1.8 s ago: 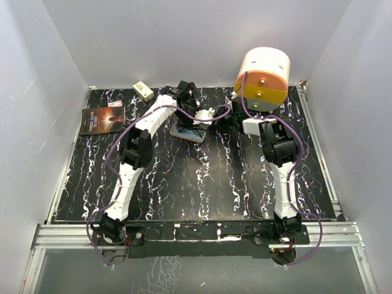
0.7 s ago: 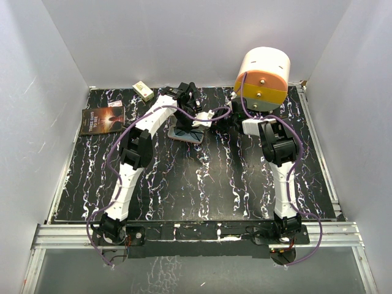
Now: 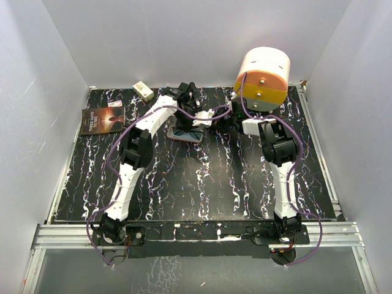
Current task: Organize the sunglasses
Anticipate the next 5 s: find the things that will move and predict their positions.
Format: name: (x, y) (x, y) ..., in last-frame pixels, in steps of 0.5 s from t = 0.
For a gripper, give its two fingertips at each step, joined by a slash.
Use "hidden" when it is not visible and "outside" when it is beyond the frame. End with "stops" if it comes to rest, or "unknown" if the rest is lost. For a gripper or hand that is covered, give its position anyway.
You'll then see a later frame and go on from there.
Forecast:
dark sunglasses: (187, 132) (186, 133) (185, 134) (185, 133) (184, 134) (184, 135) (184, 136) (183, 138) stops
robot's left gripper: (188, 132)/(188, 132) (188, 131)/(187, 134) (186, 132)/(186, 138) (186, 128)/(186, 138) (185, 127)/(185, 138) (183, 128)/(184, 139) (182, 124)/(185, 141) (181, 126)/(184, 142) stops
robot's right gripper: (206, 123)/(206, 124) (206, 123)/(207, 124) (206, 123)/(207, 124) (205, 123)/(207, 124) (205, 123)/(207, 124) (205, 123)/(207, 125) (205, 123)/(208, 126) (206, 130)/(208, 132) (199, 138)/(201, 139) (198, 132)/(200, 134) (197, 128)/(199, 129)

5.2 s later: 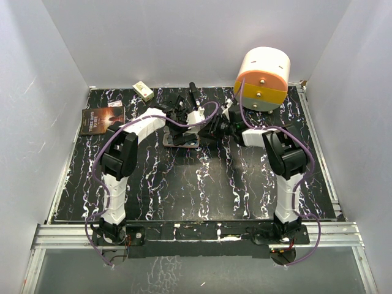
robot's left gripper: (180, 128)/(184, 145) (180, 129)/(184, 145) (180, 129)/(184, 145) (180, 129)/(184, 145) (179, 129)/(184, 145) (180, 129)/(184, 145) (179, 132)/(183, 148) (177, 134)/(182, 150) (176, 131)/(182, 148) (174, 128)/(180, 145) (173, 114)/(182, 131)
robot's right gripper: (199, 132)/(201, 134) (210, 126)/(211, 126) (204, 136)/(205, 137) (200, 137)/(200, 138) stops

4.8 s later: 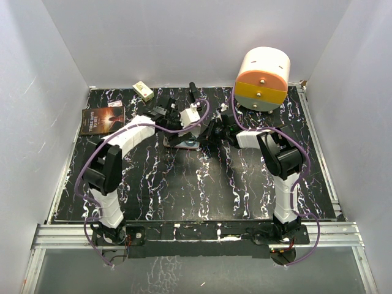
pink glasses case: (182, 135) (182, 135) (182, 135) (182, 135) (182, 135) (181, 136) (180, 139) (179, 142) (178, 144) (177, 146) (175, 148)
robot's left gripper: (173, 125)/(180, 142) (169, 105)/(180, 121) (170, 100)/(182, 115) (170, 101)/(183, 115) (171, 100)/(183, 113) (171, 103)/(183, 116) (171, 108)/(184, 121) (172, 114)/(186, 128) (177, 125)/(189, 138) (186, 130)/(198, 144) (185, 136)/(196, 150)
robot's right gripper: (198, 139)/(198, 139) (197, 134)/(202, 136) (202, 139)/(206, 140) (202, 142)/(206, 143) (196, 142)/(200, 143) (198, 143)/(199, 144) (198, 143)/(199, 143) (199, 143)/(199, 144) (198, 144)/(199, 144) (194, 147)/(197, 148) (203, 150)/(205, 152)

